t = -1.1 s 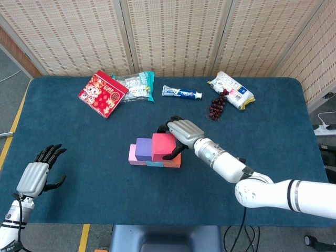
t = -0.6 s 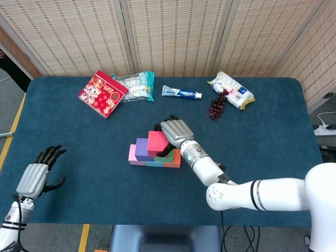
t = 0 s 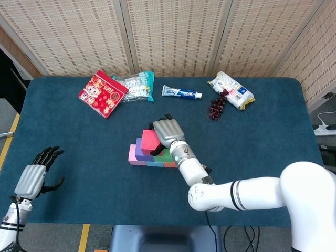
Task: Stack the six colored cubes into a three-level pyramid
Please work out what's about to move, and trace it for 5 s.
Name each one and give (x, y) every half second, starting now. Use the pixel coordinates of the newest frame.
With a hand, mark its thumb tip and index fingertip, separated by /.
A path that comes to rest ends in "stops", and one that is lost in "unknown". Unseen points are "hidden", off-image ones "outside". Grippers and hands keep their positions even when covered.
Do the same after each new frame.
right robot hand: (150, 153)/(150, 129) (149, 153)/(149, 130) (150, 154)/(149, 130) (151, 152)/(148, 127) (151, 152)/(146, 123) (152, 155)/(146, 123) (153, 156)/(146, 124) (152, 154)/(147, 126) (152, 154)/(149, 129) (153, 155)/(148, 128) (154, 158)/(147, 124)

